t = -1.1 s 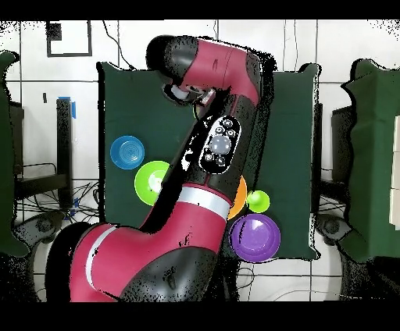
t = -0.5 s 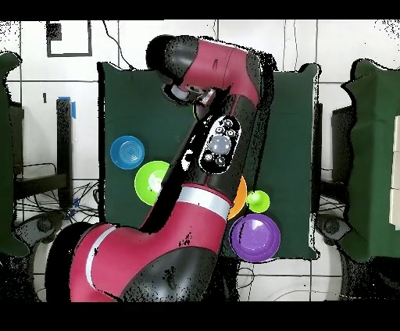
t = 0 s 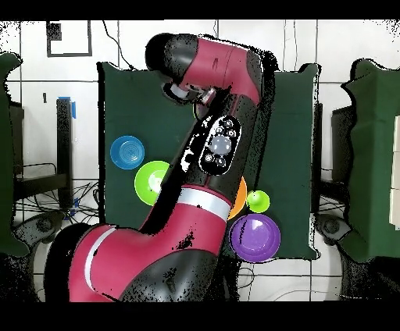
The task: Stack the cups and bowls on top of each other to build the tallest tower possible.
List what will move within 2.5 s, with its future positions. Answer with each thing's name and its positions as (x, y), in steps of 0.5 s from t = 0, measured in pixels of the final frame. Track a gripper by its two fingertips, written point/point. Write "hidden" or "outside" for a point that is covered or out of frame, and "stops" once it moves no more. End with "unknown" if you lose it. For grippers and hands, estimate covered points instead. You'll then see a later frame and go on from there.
gripper: (201, 99)/(201, 99) (196, 92)/(207, 99) (196, 91)/(207, 98) (195, 91)/(206, 98) (196, 87)/(208, 94) (213, 80)/(225, 88)

